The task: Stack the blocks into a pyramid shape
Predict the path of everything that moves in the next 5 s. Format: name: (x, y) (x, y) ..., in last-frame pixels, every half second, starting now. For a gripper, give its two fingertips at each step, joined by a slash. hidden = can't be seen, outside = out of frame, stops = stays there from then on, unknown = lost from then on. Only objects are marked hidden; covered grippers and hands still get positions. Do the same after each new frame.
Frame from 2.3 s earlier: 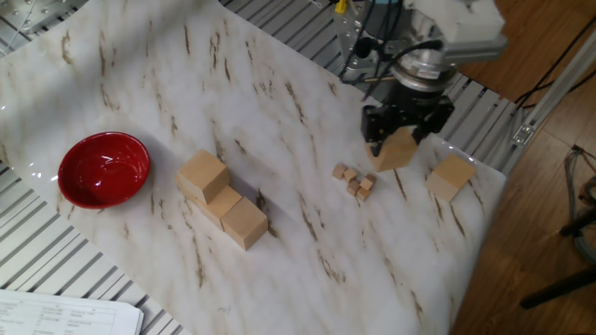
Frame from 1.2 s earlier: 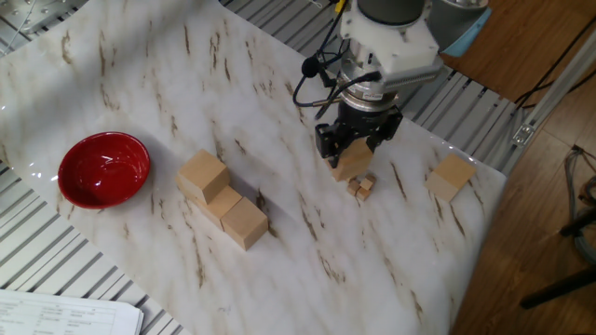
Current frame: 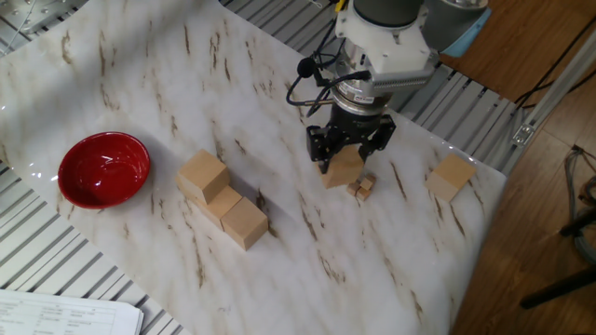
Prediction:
large wooden cube: (341, 166) (337, 166) (333, 167) (321, 170) (313, 172) (307, 178) (302, 183) (299, 185) (288, 182) (261, 180) (248, 183)
gripper: (343, 166)/(342, 166) (344, 166)/(344, 166) (341, 164)/(340, 164) (321, 171)/(321, 172) (314, 174)/(313, 174) (311, 178)/(310, 179) (304, 185)/(303, 185) (303, 188)/(302, 188) (291, 184)/(290, 184) (265, 181)/(264, 182) (251, 184)/(251, 185)

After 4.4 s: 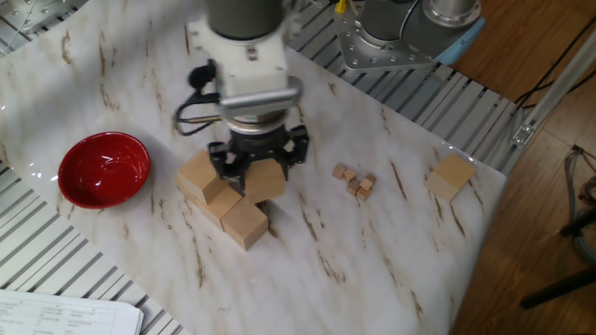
large wooden cube: (264, 180) (251, 182) (238, 185) (234, 186) (228, 188) (228, 188) (227, 188) (227, 188) (227, 190) stops
gripper: (269, 181)/(268, 181) (253, 184)/(253, 184) (243, 186)/(242, 187) (236, 188)/(236, 188) (235, 189)/(234, 189) (234, 187)/(234, 188) (234, 188)/(233, 188) (234, 189)/(234, 190) (234, 194)/(233, 194) stops

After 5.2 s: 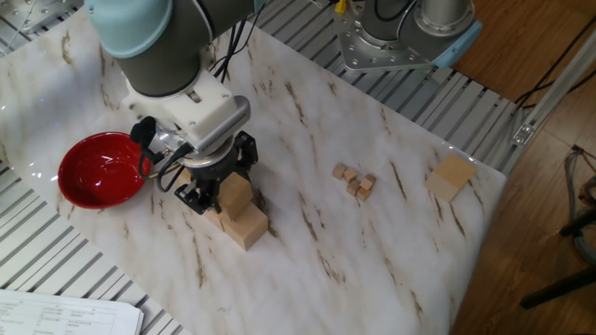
gripper: (235, 196)/(235, 196) (237, 195)/(236, 195) (237, 196)/(237, 196) (237, 197)/(236, 198) (236, 197)/(235, 198) (234, 197)/(232, 199) (237, 197)/(235, 198) (240, 196)/(233, 203) (243, 195)/(231, 206) (245, 193)/(229, 208) (245, 188)/(225, 208)

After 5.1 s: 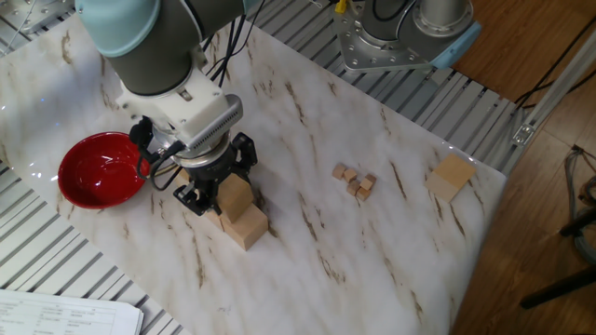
gripper: (246, 187)/(224, 208) (246, 184)/(221, 209) (247, 183)/(220, 209) (247, 181)/(216, 211) (249, 178)/(215, 211) (245, 171)/(211, 205) (237, 160)/(204, 195) (231, 153)/(198, 188) (228, 153)/(196, 188) (229, 159)/(199, 190) (228, 164)/(202, 191)

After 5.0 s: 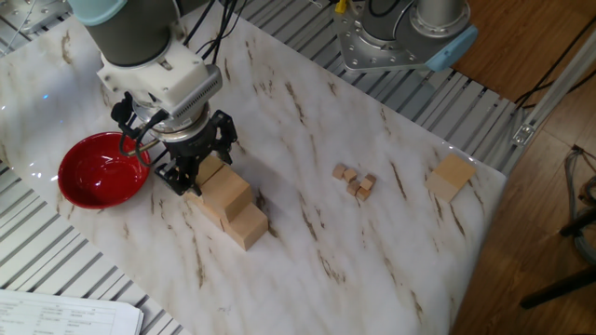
gripper: (228, 163)/(202, 191) (228, 166)/(203, 191) (229, 168)/(203, 193) (231, 170)/(205, 195) (232, 169)/(204, 196) (235, 162)/(199, 199) (238, 168)/(203, 202) (253, 177)/(214, 209) (282, 197)/(240, 225) (308, 212)/(268, 231) (282, 231)/(282, 231)

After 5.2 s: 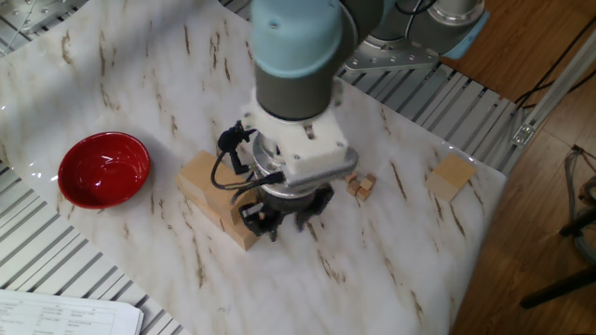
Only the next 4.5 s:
gripper: (280, 230)/(279, 230) (270, 241)/(269, 241) (262, 246)/(261, 246) (264, 250)/(264, 249) (274, 243)/(274, 243) (315, 235)/(315, 234) (366, 228)/(365, 227) (391, 210)/(390, 209) (399, 208)/(398, 207) (391, 204)/(390, 204)

